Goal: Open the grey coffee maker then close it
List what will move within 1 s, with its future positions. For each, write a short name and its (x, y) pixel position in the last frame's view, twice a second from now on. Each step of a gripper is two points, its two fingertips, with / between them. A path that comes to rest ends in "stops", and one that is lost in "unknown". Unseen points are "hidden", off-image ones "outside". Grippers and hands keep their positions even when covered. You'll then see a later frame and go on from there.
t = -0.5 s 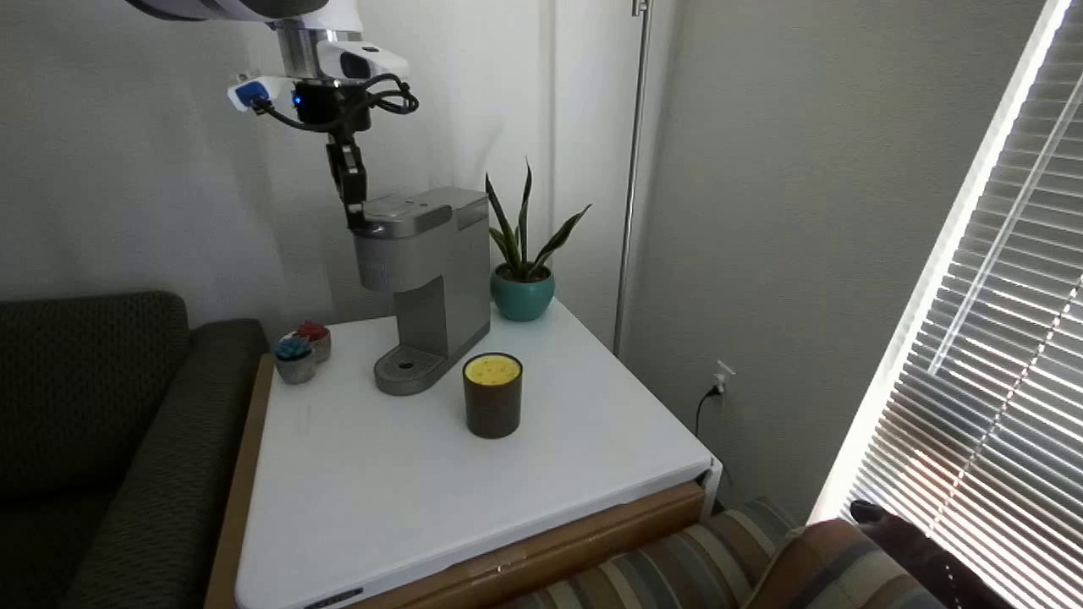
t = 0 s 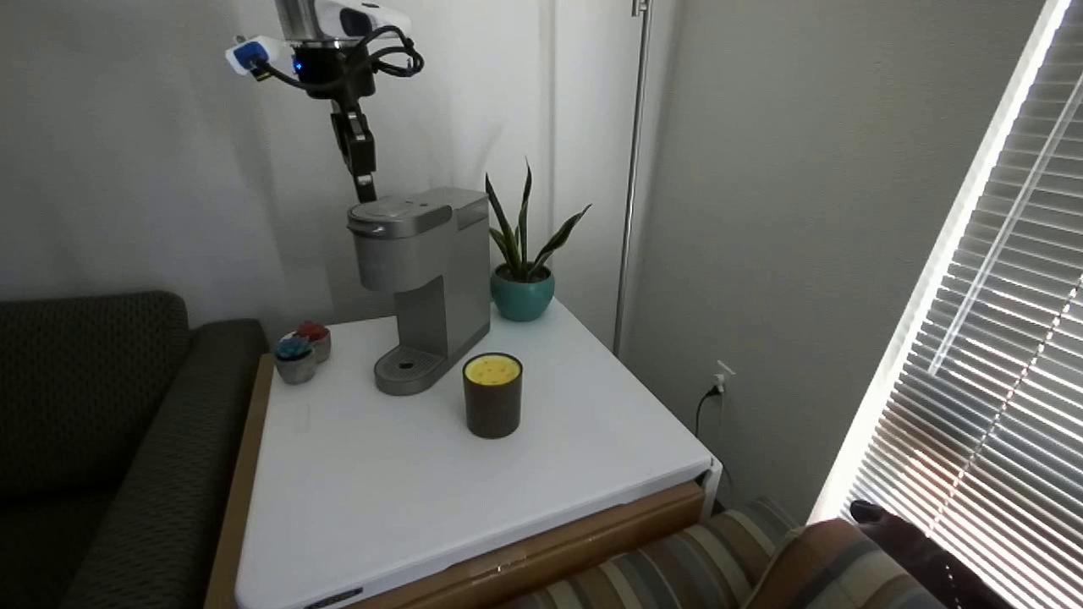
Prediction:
gripper: (370, 201)/(370, 201) (368, 181)/(368, 181) (372, 177)/(362, 169)

